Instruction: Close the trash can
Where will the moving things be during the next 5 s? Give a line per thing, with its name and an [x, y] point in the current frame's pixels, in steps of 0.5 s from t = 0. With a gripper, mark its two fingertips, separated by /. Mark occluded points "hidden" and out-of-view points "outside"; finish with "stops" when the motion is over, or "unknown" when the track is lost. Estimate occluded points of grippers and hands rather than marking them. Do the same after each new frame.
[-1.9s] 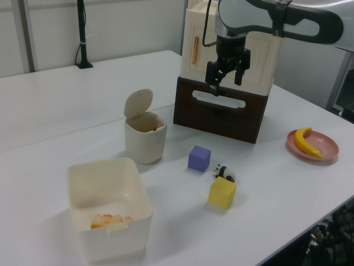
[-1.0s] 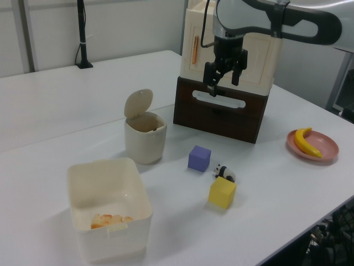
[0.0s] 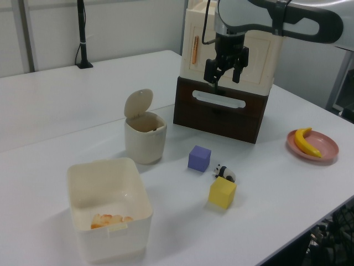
gripper: [235, 82]/[214, 92] [236, 79]/[215, 89] [236, 79]/[215, 89] [235, 80]/[214, 89] [224, 81]/[205, 91] [214, 87]/[208, 90] [195, 78]/[195, 78] [170, 80]/[170, 80] [158, 77]/[158, 78] [151, 77]/[151, 77] [144, 81]/[143, 81]

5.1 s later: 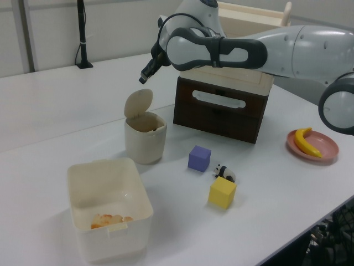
beige trash can lid: [139, 103] [139, 103] [139, 103] [139, 103] [139, 103] [139, 104] [139, 104] [140, 104] [141, 106] [142, 109] [143, 113]
gripper: [142, 81]/[142, 81] [140, 81]/[140, 81] [140, 84]/[140, 84] [139, 86]/[139, 86] [136, 90]/[136, 90] [132, 92]/[132, 92] [134, 92]/[134, 92] [138, 92]/[138, 92] [144, 97]/[143, 97] [146, 102]/[146, 102] [149, 107]/[149, 107]

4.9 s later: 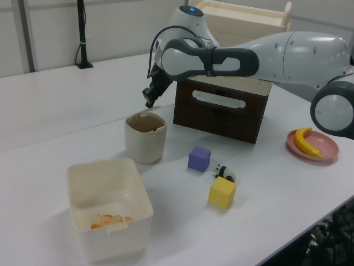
beige trash can lid: [143, 112] [144, 116] [145, 118] [145, 120] stops
gripper: [149, 106]/[149, 106] [150, 111]/[150, 111] [152, 117]/[152, 117] [153, 120]/[153, 120] [154, 124]/[154, 124] [154, 127]/[154, 127] [152, 117]/[152, 117] [160, 96]/[160, 96] [199, 82]/[199, 82] [221, 91]/[218, 93] [231, 80]/[215, 86]

